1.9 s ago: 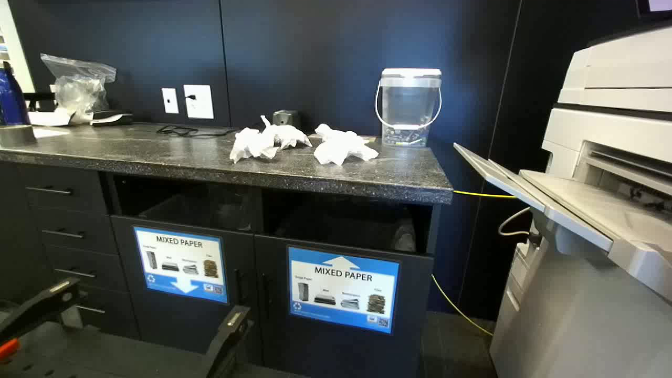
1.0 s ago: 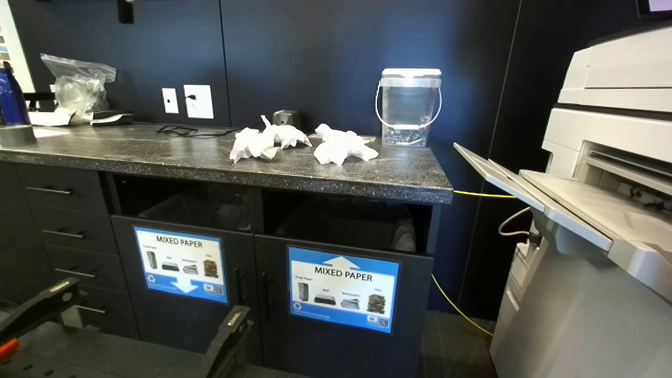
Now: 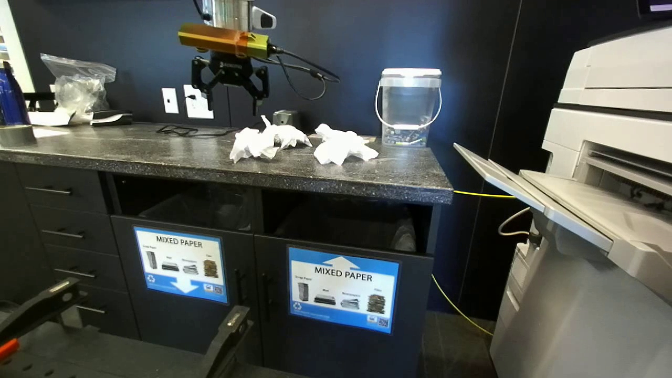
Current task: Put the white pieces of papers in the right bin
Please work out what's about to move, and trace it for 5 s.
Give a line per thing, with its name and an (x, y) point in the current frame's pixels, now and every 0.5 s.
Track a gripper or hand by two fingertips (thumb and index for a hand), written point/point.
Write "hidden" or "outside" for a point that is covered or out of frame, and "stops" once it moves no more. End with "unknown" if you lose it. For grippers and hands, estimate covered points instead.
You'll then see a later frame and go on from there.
crumpled white paper: (253, 145) (253, 145) (253, 145) (257, 145) (261, 145) (264, 146) (265, 147) (261, 153) (253, 160) (240, 191) (233, 233)
gripper: (255, 113)/(214, 109) (275, 128)/(241, 126) (286, 140)/(254, 139) (289, 146)/(259, 146) (283, 149)/(266, 149) (275, 152)/(271, 153) (275, 156)/(269, 156) (274, 162)/(267, 162) (265, 169)/(258, 169) (259, 187)/(251, 188) (253, 239)/(244, 239)

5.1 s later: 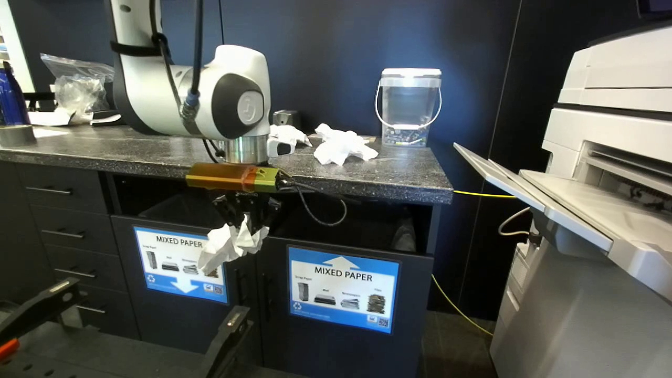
crumpled white paper: (232, 244) (254, 254) (271, 255) hidden hidden hidden hidden hidden hidden hidden hidden
gripper: (255, 243)/(247, 242) (273, 249)/(266, 248) (296, 249)/(289, 249) (312, 236)/(306, 236) (318, 230)/(312, 230) (323, 223)/(317, 223) (323, 225)/(317, 225) (322, 228)/(315, 228) (331, 220)/(306, 221) (337, 206)/(308, 210) (340, 217)/(310, 222)

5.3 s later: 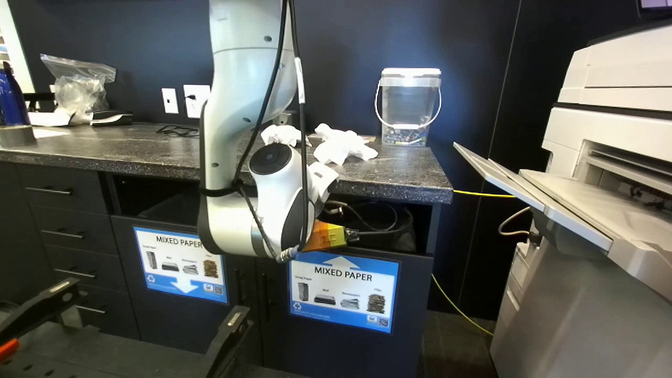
gripper: (339, 227)/(307, 232) (330, 226)/(294, 231) (325, 175)/(286, 177) (317, 139)/(282, 137) (313, 119)/(282, 121) (307, 112)/(281, 119) (296, 114)/(274, 124) (293, 123)/(274, 134) (296, 129)/(279, 141) (299, 133)/(283, 146) (298, 137)/(287, 145)

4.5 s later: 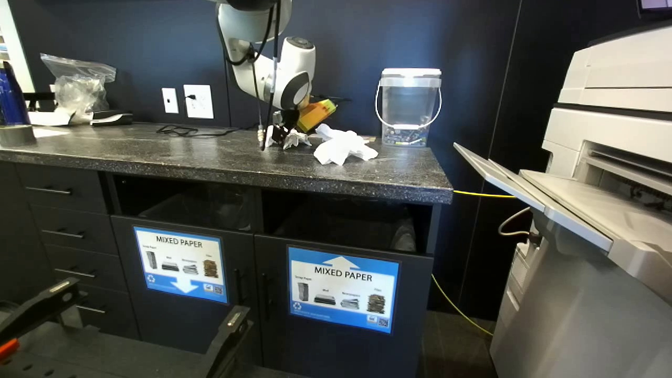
crumpled white paper: (286, 136) (284, 136) (284, 136) (273, 139) (260, 144) (256, 151) (260, 162) (267, 185) (270, 219) (293, 236) hidden
gripper: (299, 133)/(283, 146) (298, 136)/(287, 145) (293, 143)/(290, 145) (282, 146)/(280, 147) (267, 150)/(264, 151) (262, 158)/(258, 158) (265, 166)/(260, 167) (271, 192)/(266, 193) (270, 228)/(265, 228) (290, 240)/(286, 240) (300, 230)/(296, 229)

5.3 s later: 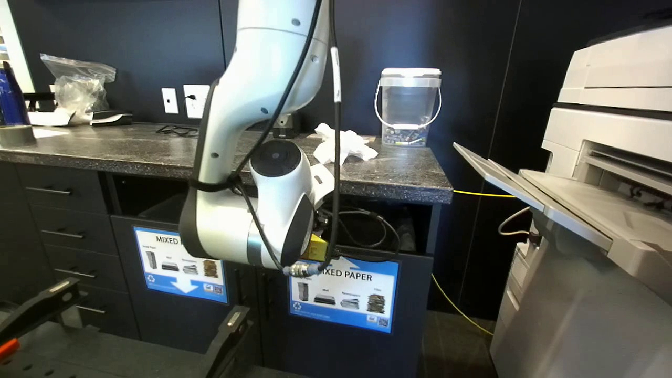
flat white printed sheet: hidden hidden hidden hidden hidden hidden hidden hidden (622, 202) (609, 201) (609, 201)
gripper: (306, 229)/(302, 229) (311, 231)/(307, 231) (317, 217)/(313, 216) (318, 227)/(315, 227) (324, 230)/(314, 229) (338, 225)/(311, 222) (337, 223)/(305, 221) (345, 212)/(309, 213) (348, 184)/(311, 186) (348, 183)/(311, 180) (357, 169)/(319, 169)

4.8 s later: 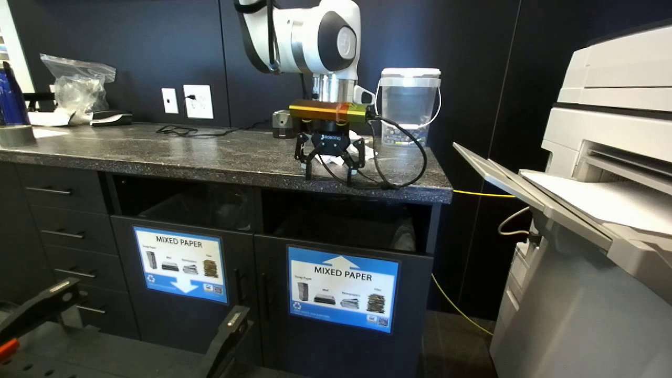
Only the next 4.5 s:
flat white printed sheet: (609, 201) (609, 201) (608, 173) (617, 18) hidden hidden hidden hidden hidden hidden
human hand: outside (624, 184)/(616, 171) (564, 190)/(549, 176) outside outside outside outside outside outside outside
gripper: (349, 184)/(311, 180) (357, 123)/(322, 130) (353, 104)/(319, 105) (359, 127)/(328, 124) (360, 146)/(331, 143) (361, 149)/(333, 146) (359, 151)/(331, 147) (356, 154)/(333, 151) (347, 160)/(339, 159) (344, 161)/(338, 160)

